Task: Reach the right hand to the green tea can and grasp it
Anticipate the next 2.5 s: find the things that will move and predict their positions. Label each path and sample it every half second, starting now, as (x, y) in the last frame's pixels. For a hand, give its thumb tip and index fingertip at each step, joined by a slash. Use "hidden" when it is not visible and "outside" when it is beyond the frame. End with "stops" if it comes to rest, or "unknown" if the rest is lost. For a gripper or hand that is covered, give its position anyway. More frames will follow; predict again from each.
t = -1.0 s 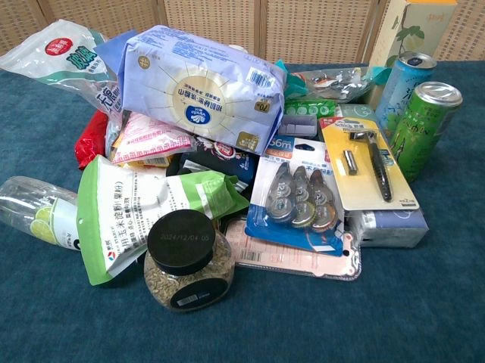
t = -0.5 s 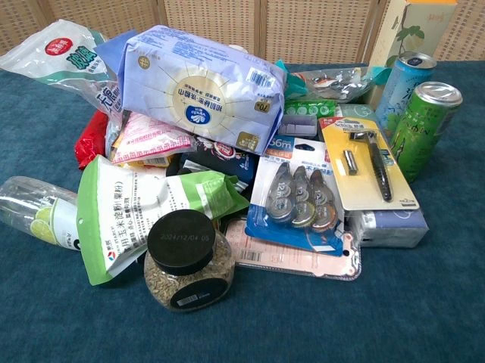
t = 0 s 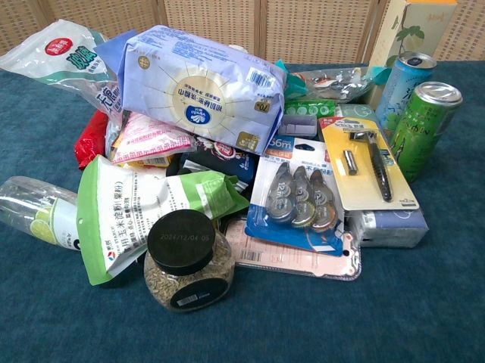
green tea can: (421, 131) (421, 131) (421, 131) (421, 131) (438, 128) (467, 114)
gray five-fingered robot hand: outside (480, 113)/(469, 68) (455, 130)/(436, 79) (434, 146)/(426, 91) (449, 130)/(447, 90) outside

